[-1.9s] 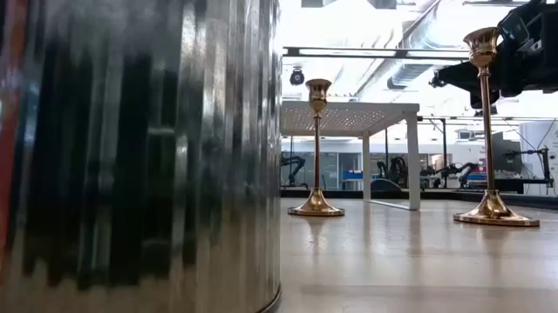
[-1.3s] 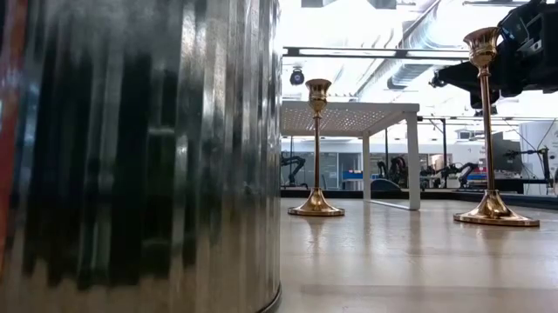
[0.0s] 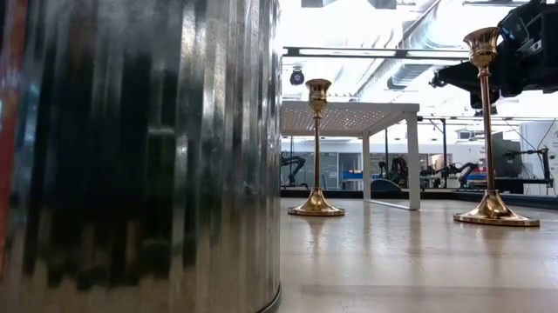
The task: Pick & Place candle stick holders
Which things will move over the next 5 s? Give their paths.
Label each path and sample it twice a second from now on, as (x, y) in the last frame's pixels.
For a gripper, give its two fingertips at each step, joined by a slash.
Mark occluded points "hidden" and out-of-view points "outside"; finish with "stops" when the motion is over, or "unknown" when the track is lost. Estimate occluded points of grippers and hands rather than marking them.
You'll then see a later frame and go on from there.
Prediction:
robot's left gripper: (134, 51)/(134, 51) (134, 51)/(134, 51) (134, 51)/(134, 51) (137, 43)/(137, 43) (139, 54)/(138, 54) (146, 65)/(139, 49) (145, 64)/(136, 44) (146, 78)/(145, 55) stops
robot's right gripper: (438, 77)/(438, 78) (438, 77)/(438, 78) (438, 77)/(438, 78) (438, 77)/(438, 77) (439, 76)/(437, 77) (435, 77)/(432, 90) (436, 74)/(432, 91) (433, 79)/(433, 96) (433, 77)/(432, 95) (440, 69)/(431, 92) (442, 66)/(430, 93)

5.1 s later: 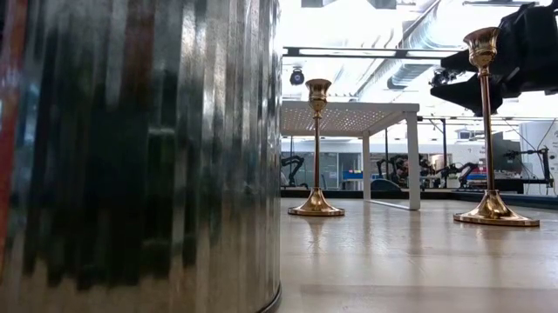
robot's left gripper: (146, 79)/(146, 54) (147, 71)/(126, 34) (138, 69)/(98, 23) (128, 78)/(80, 24) (124, 97)/(71, 41) (114, 128)/(62, 77) (106, 130)/(40, 85) (94, 132)/(8, 94) (95, 139)/(5, 101) (102, 135)/(10, 92) (114, 137)/(24, 99)

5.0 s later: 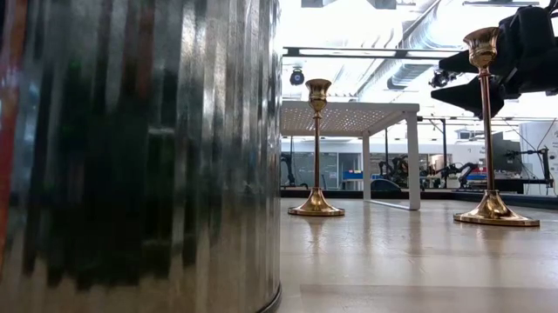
robot's left gripper: (114, 137)/(24, 99) (122, 134)/(32, 97) (123, 131)/(35, 92) (126, 124)/(38, 80) (136, 115)/(53, 70) (140, 140)/(65, 107) (151, 138)/(96, 116) (156, 136)/(113, 119) (176, 79)/(147, 62) outside outside
robot's right gripper: (438, 70)/(431, 96) (440, 67)/(430, 96) (440, 67)/(430, 97) (447, 59)/(431, 95) (447, 58)/(431, 95) (449, 57)/(431, 94) (449, 57)/(431, 94) (449, 57)/(431, 94) (453, 55)/(432, 93) (450, 31)/(430, 67) (453, 14)/(433, 46)

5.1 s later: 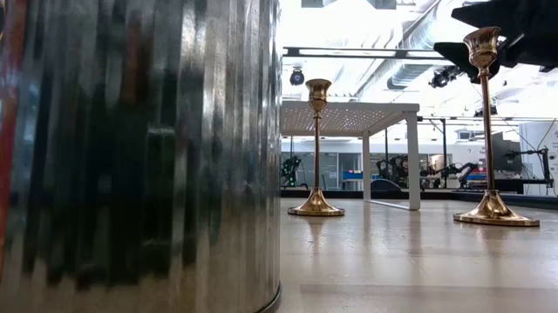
dark ribbed glass candle jar: hidden hidden hidden hidden (281, 5) (281, 0) (281, 0) (282, 0) (286, 2) (323, 16) (344, 36)
robot's left gripper: outside outside (260, 1)/outside outside outside outside outside outside outside outside outside
robot's right gripper: (451, 16)/(433, 47) (447, 10)/(440, 32) outside/(440, 23) outside/(425, 9) outside outside outside outside outside/(279, 3) (306, 27)/(327, 27) (358, 27)/(374, 35)

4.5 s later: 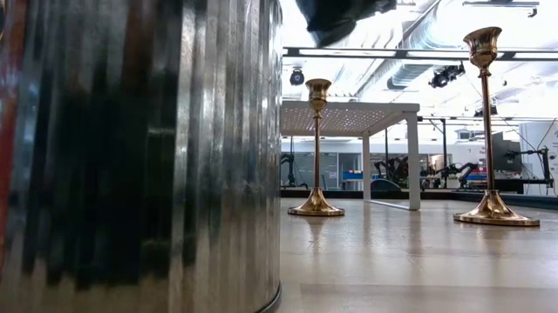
dark ribbed glass candle jar: (325, 17) (345, 38) (366, 58) (366, 78) (357, 88) (357, 92) (363, 92) (370, 91) (369, 91) (350, 92) (345, 92)
robot's right gripper: (311, 29)/(332, 28) (360, 27)/(375, 36) (352, 62)/(361, 75) (347, 82)/(357, 93) (336, 101)/(349, 109) (336, 106)/(349, 115) (336, 106)/(348, 115) (348, 95)/(359, 106) (352, 82)/(362, 96) (332, 83)/(342, 97) (328, 85)/(340, 98)

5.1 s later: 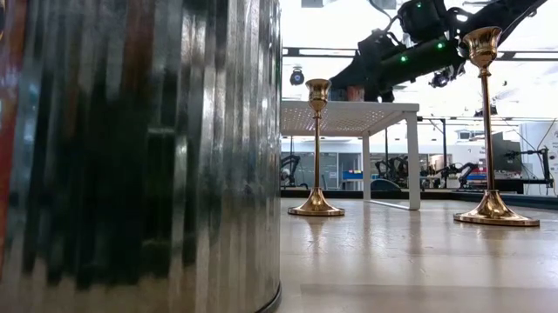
robot's left gripper: outside outside outside outside outside outside outside (250, 11)/outside (255, 6)/outside outside outside
robot's right gripper: (328, 85)/(339, 98) (326, 82)/(336, 95) (326, 79)/(332, 91) (324, 69)/(332, 83) (334, 35)/(340, 50) (386, 13)/(381, 34) outside/(428, 25) outside/(441, 48) (505, 11)/(448, 56) (507, 38)/(451, 80) (502, 38)/(448, 81)

